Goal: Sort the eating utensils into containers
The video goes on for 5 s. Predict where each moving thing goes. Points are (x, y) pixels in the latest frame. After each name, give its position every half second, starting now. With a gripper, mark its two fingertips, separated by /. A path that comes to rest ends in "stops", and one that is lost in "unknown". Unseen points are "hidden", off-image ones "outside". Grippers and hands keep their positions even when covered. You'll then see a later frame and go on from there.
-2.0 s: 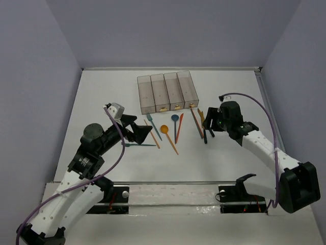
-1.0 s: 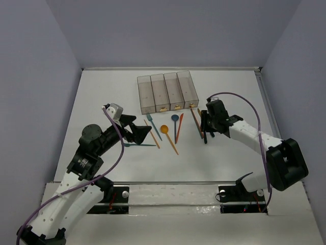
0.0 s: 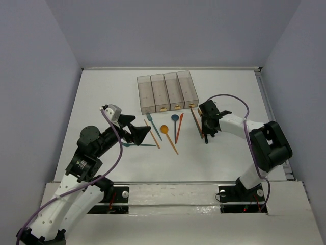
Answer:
gold knife with dark handle: (204, 127) (204, 126) (204, 124) (202, 114) (198, 106) (174, 84) (157, 86) (146, 92) (146, 96) stops
left gripper: (135, 117)/(151, 128) (135, 117)/(151, 128) (135, 117)/(150, 128) (135, 117)/(150, 128) (135, 117)/(150, 128) (132, 116)/(148, 125) (131, 116)/(148, 125) (130, 115)/(147, 125) (130, 116)/(147, 126) (128, 116)/(145, 127) (129, 119)/(145, 131)
right gripper: (203, 133)/(207, 133) (203, 132)/(207, 132) (203, 130)/(206, 130) (202, 122)/(205, 122) (199, 114)/(202, 114) (174, 91)/(177, 91) (157, 94)/(160, 94) (145, 95)/(149, 96) (156, 99)/(163, 100) (202, 127)/(210, 128) (206, 131)/(213, 131)

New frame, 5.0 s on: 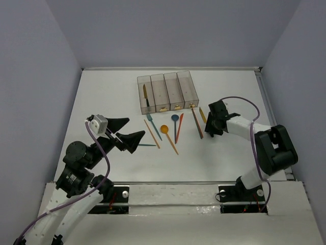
gold knife with dark handle: (206, 122) (210, 121) (209, 110) (155, 86) (146, 88) (146, 95) stops
orange plastic knife: (179, 128) (179, 128) (179, 128) (179, 128) (179, 128) (179, 128) (179, 128) (179, 128) (181, 128) (182, 128) (177, 119)
left gripper: (129, 119)/(145, 132) (126, 118)/(143, 131) (124, 117)/(142, 128) (123, 115)/(142, 124) stops
right gripper: (206, 131)/(213, 131) (208, 129)/(211, 130) (208, 122)/(211, 122) (156, 97)/(159, 97) (146, 98)/(149, 99) (151, 104)/(158, 105) (169, 123)/(176, 124) (176, 132)/(183, 133) (179, 133)/(183, 133) (181, 133)/(184, 133) (177, 127)/(181, 127)

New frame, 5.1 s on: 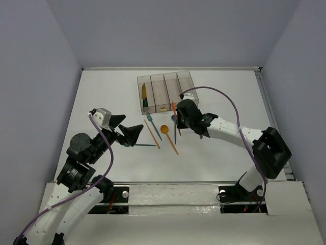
orange plastic knife: (176, 118) (143, 89) (143, 90) (144, 93) stops
teal plastic fork: (138, 145) (138, 145) (138, 145) (138, 145) (138, 145) (138, 144) (137, 144) (142, 106) (157, 81) (158, 89) (157, 96)
left gripper: (126, 115)/(144, 125) (126, 115)/(144, 125) (122, 115)/(140, 123) (117, 114)/(137, 120) (111, 114)/(130, 117) (97, 114)/(113, 112) (94, 114)/(109, 111) (96, 115)/(112, 112) (99, 115)/(116, 112) stops
right gripper: (177, 126)/(180, 126) (145, 96)/(148, 96) (141, 106)/(146, 107) (140, 118)/(145, 121) (138, 130)/(144, 134) (135, 140)/(142, 145) (138, 144)/(142, 146) (143, 110)/(146, 109) (158, 87)/(161, 87) (158, 93)/(163, 93) (156, 106)/(163, 106)

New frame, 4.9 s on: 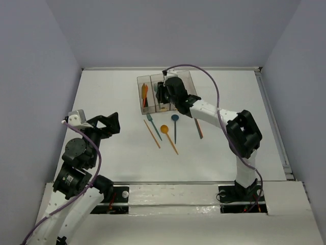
teal plastic fork: (154, 127) (154, 127) (154, 127) (155, 127) (155, 95) (158, 89) (161, 96) stops
orange plastic spoon: (169, 139) (169, 139) (169, 139) (169, 139) (169, 139) (169, 139) (169, 139) (169, 139) (169, 139) (170, 139) (175, 110)
right gripper: (157, 100)/(164, 101) (152, 130)/(159, 129) (153, 131)/(159, 129) (155, 130)/(158, 129) (155, 99)/(158, 98) (158, 94)/(161, 93) (159, 96)/(166, 96) (164, 116)/(171, 115) (167, 136)/(174, 135) (170, 143)/(174, 142) (175, 116)/(178, 115)

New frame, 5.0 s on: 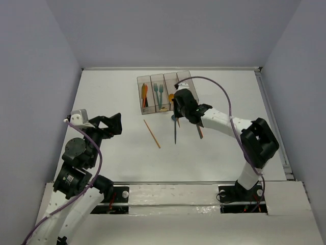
orange plastic spoon: (175, 110) (187, 78) hidden hidden (185, 93) stops
dark blue plastic spoon: (175, 128) (175, 128) (175, 128) (175, 128) (176, 129) (178, 130) (178, 122) (190, 86) (189, 84) (188, 92) (188, 92)
right gripper: (175, 116)/(178, 115) (186, 84)/(190, 84) (180, 98)/(185, 99) (173, 114)/(179, 115) (172, 126)/(178, 127) (175, 132)/(180, 132) (178, 128)/(181, 127) (189, 90)/(192, 90) (188, 87)/(191, 87) (183, 93)/(190, 94) (150, 135)/(157, 136)

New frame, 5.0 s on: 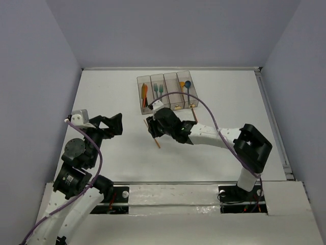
light orange chopstick: (152, 134) (152, 134) (159, 115) (167, 96) (172, 85) (173, 89) (175, 92) stops
red-orange chopstick: (197, 122) (197, 122) (197, 122) (197, 122) (197, 122) (197, 122) (197, 122) (197, 122) (199, 122) (203, 122) (186, 95)
right gripper: (150, 134)/(156, 136) (153, 147)/(159, 144) (161, 128)/(165, 126) (168, 108)/(171, 107) (176, 101)/(180, 101) (186, 111)/(191, 112) (197, 121)/(202, 122) (198, 130)/(203, 130) (199, 131)/(202, 131) (202, 131)/(205, 131) (187, 106)/(190, 106)

